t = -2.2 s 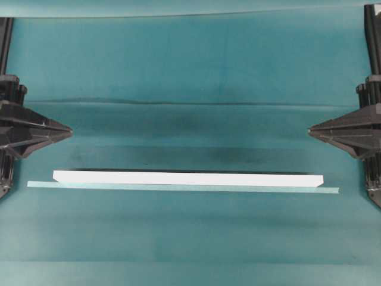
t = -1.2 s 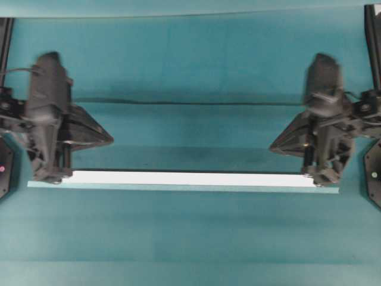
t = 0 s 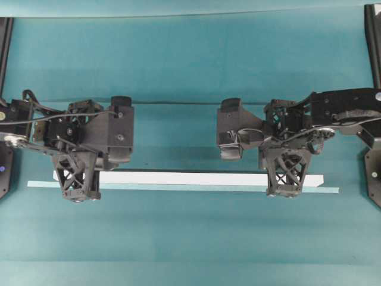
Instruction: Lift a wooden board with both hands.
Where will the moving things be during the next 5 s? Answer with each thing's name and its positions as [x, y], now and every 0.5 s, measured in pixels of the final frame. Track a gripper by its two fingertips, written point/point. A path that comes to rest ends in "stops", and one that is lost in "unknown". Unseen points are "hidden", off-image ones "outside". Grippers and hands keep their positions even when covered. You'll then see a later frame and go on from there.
long white wooden board: [188, 179] [188, 179] [188, 179] [188, 179] [188, 179] [188, 179] [188, 179] [188, 177] [189, 172] [189, 164] [192, 157]
left gripper: [112, 155]/[112, 166] [107, 155]/[106, 194] [111, 158]/[110, 195] [118, 160]/[117, 194] [120, 161]/[119, 194] [120, 161]/[119, 194] [120, 169]/[120, 185] [119, 170]/[119, 181] [116, 165]/[115, 176] [109, 156]/[108, 169] [106, 149]/[105, 163]
right gripper: [262, 158]/[262, 167] [262, 151]/[263, 188] [257, 155]/[258, 191] [253, 159]/[254, 193] [252, 161]/[253, 194] [253, 161]/[253, 194] [255, 170]/[255, 186] [256, 173]/[256, 184] [259, 168]/[259, 180] [265, 159]/[265, 172] [271, 152]/[271, 166]

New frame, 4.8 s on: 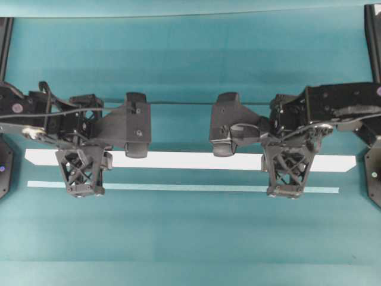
long white wooden board: [190, 160] [194, 152] [193, 141] [192, 133] [190, 125] [192, 123] [193, 133] [191, 144] [190, 154] [189, 161] [189, 167]
left gripper: [107, 152]/[107, 166] [103, 143]/[103, 157] [91, 131]/[90, 147] [84, 122]/[83, 140] [77, 114]/[76, 133] [78, 111]/[77, 130] [92, 122]/[92, 139] [100, 134]/[100, 150] [105, 146]/[105, 160] [110, 153]/[110, 166] [115, 159]/[115, 171]
right gripper: [268, 155]/[268, 169] [277, 146]/[276, 161] [283, 135]/[283, 152] [290, 126]/[290, 144] [297, 118]/[297, 136] [302, 115]/[301, 135] [291, 127]/[290, 145] [279, 138]/[278, 154] [268, 148]/[267, 162] [262, 155]/[262, 168] [258, 162]/[257, 174]

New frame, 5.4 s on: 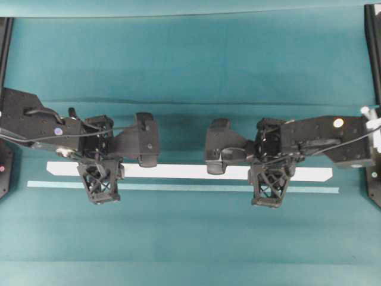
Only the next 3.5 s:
left gripper: [118, 164]/[119, 176] [120, 166]/[120, 177] [121, 168]/[121, 179] [122, 169]/[123, 180] [122, 170]/[123, 181] [123, 167]/[124, 185] [122, 159]/[123, 192] [119, 157]/[120, 191]
right gripper: [255, 167]/[254, 179] [254, 169]/[253, 180] [252, 171]/[252, 182] [251, 173]/[251, 183] [252, 173]/[251, 185] [252, 163]/[251, 192] [251, 161]/[250, 194] [250, 160]/[249, 194]

